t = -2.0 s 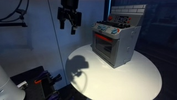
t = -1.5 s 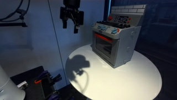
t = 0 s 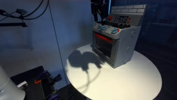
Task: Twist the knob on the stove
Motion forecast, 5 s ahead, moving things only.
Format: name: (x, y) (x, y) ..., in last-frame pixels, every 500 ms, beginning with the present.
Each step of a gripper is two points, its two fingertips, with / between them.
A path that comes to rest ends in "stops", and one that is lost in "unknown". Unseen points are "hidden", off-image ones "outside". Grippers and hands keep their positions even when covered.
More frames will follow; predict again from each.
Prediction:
gripper: (104, 25)/(97, 22) (111, 27)/(105, 23) (113, 28)/(109, 24) (113, 28)/(109, 24) (114, 30)/(110, 24) (114, 32)/(111, 25) (115, 32)/(112, 26) (115, 32)/(113, 25) (115, 32)/(113, 26) stops

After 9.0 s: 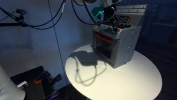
gripper: (116, 30)/(115, 30) (116, 30)/(115, 30) (116, 30)/(115, 30) (116, 30)/(115, 30) (116, 30)/(115, 29) (123, 26)/(121, 26) (124, 25)/(123, 25) (124, 24)/(116, 24) (117, 25)/(106, 24) (106, 26)/(97, 25) (93, 27)/(86, 25)

